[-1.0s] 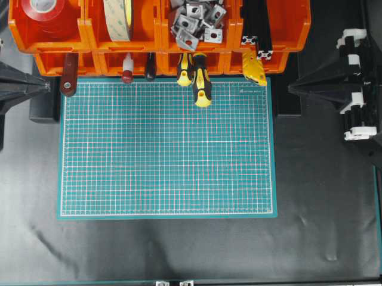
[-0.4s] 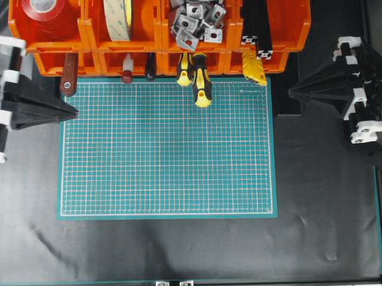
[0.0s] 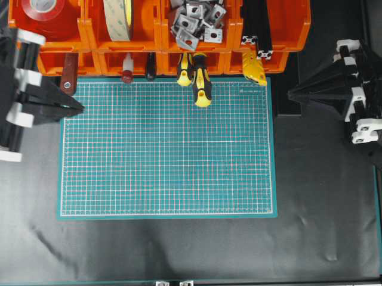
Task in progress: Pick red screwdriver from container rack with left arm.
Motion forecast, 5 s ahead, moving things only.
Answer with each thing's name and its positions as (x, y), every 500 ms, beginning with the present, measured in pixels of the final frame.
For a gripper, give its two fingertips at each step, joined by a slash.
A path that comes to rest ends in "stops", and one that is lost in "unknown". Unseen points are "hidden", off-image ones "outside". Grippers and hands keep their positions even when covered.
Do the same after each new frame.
red and white screwdriver: (128, 54) (128, 54) (128, 54) (128, 54) (128, 54) (128, 53) (129, 53) (131, 52) (132, 75) (133, 111) (133, 148)
robot's left gripper: (83, 105)/(82, 110) (116, 103)/(116, 107) (130, 108)/(130, 111) (132, 102)/(132, 105) (131, 89)/(133, 101) (128, 67)/(134, 104) (127, 58)/(134, 96) (128, 65)/(133, 86) (133, 67)/(136, 83) (128, 98)/(131, 113) (119, 166)/(122, 181)
robot's right gripper: (292, 98)/(291, 92) (294, 102)/(294, 96) (304, 102)/(304, 95) (310, 101)/(310, 95) (312, 102)/(311, 96) (316, 103)/(315, 96) (316, 103)/(315, 97) (318, 103)/(318, 96) (318, 103)/(317, 97) (320, 102)/(319, 96) (322, 100)/(321, 94)

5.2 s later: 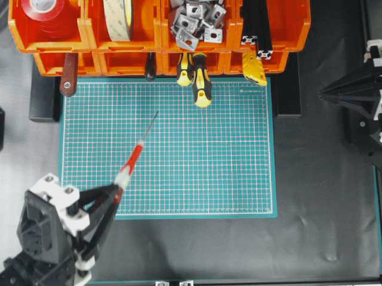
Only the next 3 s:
red and white screwdriver: (134, 161) (163, 164) (175, 160) (177, 151) (178, 143) (181, 155) (182, 158)
robot's left gripper: (115, 187)/(117, 202) (150, 188)/(149, 202) (166, 156)/(164, 170) (170, 153)/(167, 167) (169, 149)/(167, 164) (165, 145)/(162, 186) (128, 127)/(128, 177)
robot's right gripper: (323, 99)/(322, 93) (331, 94)/(330, 88) (338, 93)/(336, 87) stops

